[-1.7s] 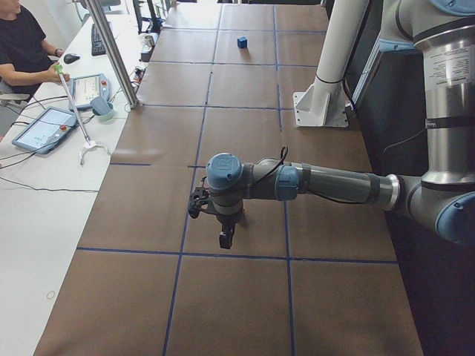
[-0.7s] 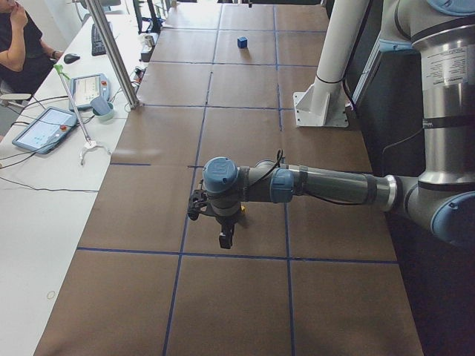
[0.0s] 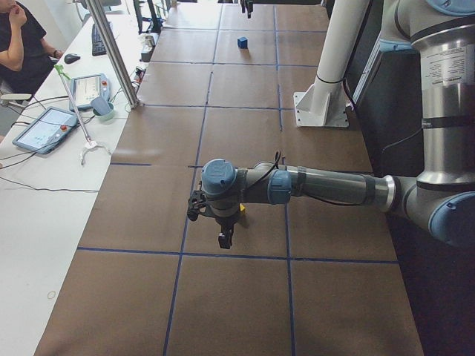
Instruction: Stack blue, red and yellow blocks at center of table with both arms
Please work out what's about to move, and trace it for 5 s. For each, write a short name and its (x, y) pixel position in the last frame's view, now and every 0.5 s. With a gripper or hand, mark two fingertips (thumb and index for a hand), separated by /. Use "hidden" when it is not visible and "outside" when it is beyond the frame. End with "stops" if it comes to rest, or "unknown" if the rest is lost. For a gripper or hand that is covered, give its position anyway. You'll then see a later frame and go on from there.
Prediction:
blue block: (242, 42) (242, 42) (242, 42) (242, 42) (240, 42) (238, 49) (235, 69) (233, 87) (231, 99) (232, 101) (232, 103)
robot's left gripper: (229, 244)/(234, 218) (229, 242)/(234, 216) (229, 239)/(235, 214) (229, 238)/(235, 212) (228, 236)/(234, 211) (227, 233)/(234, 208) stops
robot's right gripper: (249, 17)/(244, 12) (246, 31)/(240, 26) (244, 39)/(238, 34) (244, 42)/(238, 37) (243, 43)/(240, 40) (237, 46)/(234, 43) (233, 68)/(232, 65) (231, 90)/(232, 85) (229, 101)/(230, 96) (231, 104)/(232, 98) (231, 105)/(232, 99)

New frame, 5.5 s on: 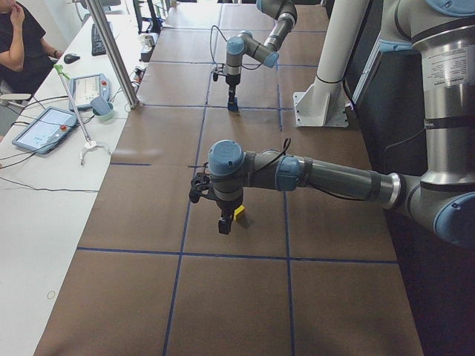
red block: hidden hidden hidden hidden (225, 187) (225, 187) (225, 187) (225, 175) (225, 156) (227, 133) (235, 104)
hand on the left: (13, 9)/(16, 4) (13, 9)/(16, 4) (22, 21)/(26, 18) (37, 40)/(41, 40) (52, 58)/(57, 63) (50, 68)/(54, 72) (47, 77)/(51, 81) (46, 80)/(50, 84) stops
robot's left gripper: (228, 230)/(235, 205) (228, 228)/(235, 203) (231, 209)/(244, 190) (226, 200)/(240, 184) (220, 186)/(235, 173) (215, 187)/(233, 177) (217, 189)/(235, 180) (222, 189)/(233, 183) (220, 172)/(229, 165) (226, 135)/(231, 126) (236, 106)/(238, 98)
robot's right gripper: (231, 106)/(232, 97) (229, 102)/(230, 92) (226, 82)/(227, 75) (229, 67)/(230, 61) (230, 63)/(231, 57) (231, 63)/(231, 57) (231, 64)/(231, 57) (231, 64)/(231, 57) (232, 58)/(232, 51) (230, 39)/(230, 33) (231, 32)/(230, 26)

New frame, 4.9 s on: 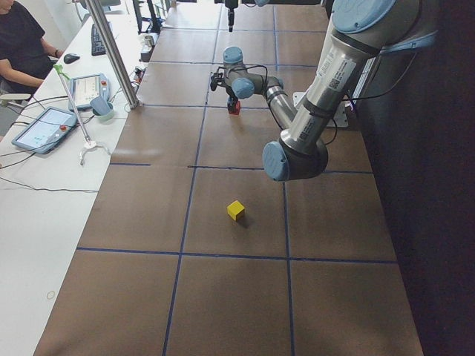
red block: (234, 108) (239, 94) (236, 95) (232, 96) stops
robot's left gripper: (234, 113)/(236, 105) (239, 97)/(240, 90) (236, 99)/(236, 92) (234, 99)/(234, 93) (233, 98)/(233, 92) (232, 98)/(232, 92) (231, 99)/(232, 93) (231, 99)/(232, 93) (232, 99)/(232, 92) (233, 98)/(234, 87) (236, 106)/(240, 93)

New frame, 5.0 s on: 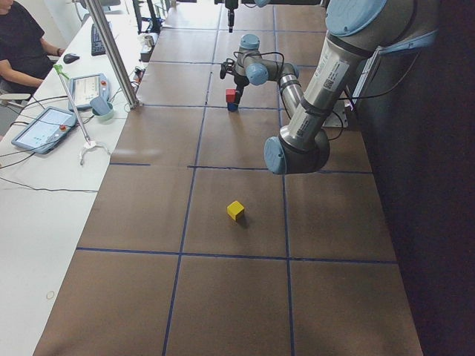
yellow block: (236, 210) (236, 210) (236, 210) (236, 210) (236, 210) (236, 210) (236, 210) (236, 210) (233, 176) (230, 140) (227, 105)
robot's left gripper: (237, 107)/(240, 94) (234, 132)/(243, 121) (226, 172)/(239, 160) (223, 203)/(235, 187) (224, 211)/(235, 195) (225, 217)/(236, 200) (227, 216)/(238, 199) (231, 217)/(241, 200) (234, 212)/(241, 202) (221, 170)/(226, 160) (227, 111)/(229, 102)

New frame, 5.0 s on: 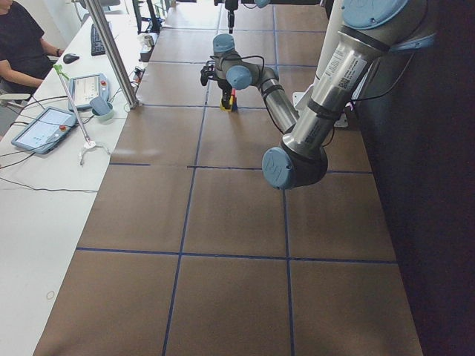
yellow block: (226, 103) (228, 91) (229, 87) (229, 87) (230, 87) (230, 87) (230, 87) (230, 87) hidden hidden hidden
robot's left gripper: (228, 110)/(230, 101) (233, 91)/(232, 84) (232, 92)/(231, 85) (234, 89)/(233, 82) (233, 89)/(232, 82) (232, 90)/(232, 83) (232, 90)/(232, 82) (232, 85)/(232, 73) (232, 99)/(234, 85) (222, 132)/(229, 117) (216, 192)/(227, 172)
robot's right gripper: (231, 34)/(230, 28) (230, 34)/(229, 27) (230, 34)/(229, 27) (230, 34)/(229, 27) (230, 34)/(229, 27) (230, 34)/(229, 27) (230, 34)/(229, 27) (230, 34)/(229, 27) (226, 25)/(226, 18) (228, 1)/outside outside

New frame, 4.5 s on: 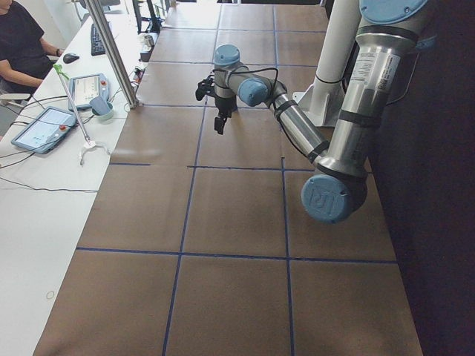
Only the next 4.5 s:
hand on the left: (46, 81)/(50, 85) (46, 81)/(50, 85) (46, 81)/(50, 85) (46, 81)/(50, 85) (53, 71)/(58, 75) (56, 67)/(60, 71) (52, 59)/(57, 63) (46, 48)/(51, 51) (39, 36)/(45, 38) (20, 16)/(25, 14)
robot's left gripper: (221, 134)/(229, 119) (216, 196)/(227, 175) (225, 250)/(232, 223) (229, 256)/(232, 228) (231, 257)/(234, 229) (233, 259)/(236, 231) (236, 261)/(239, 233) stops
robot's right gripper: (228, 0)/outside outside outside outside outside outside outside stops

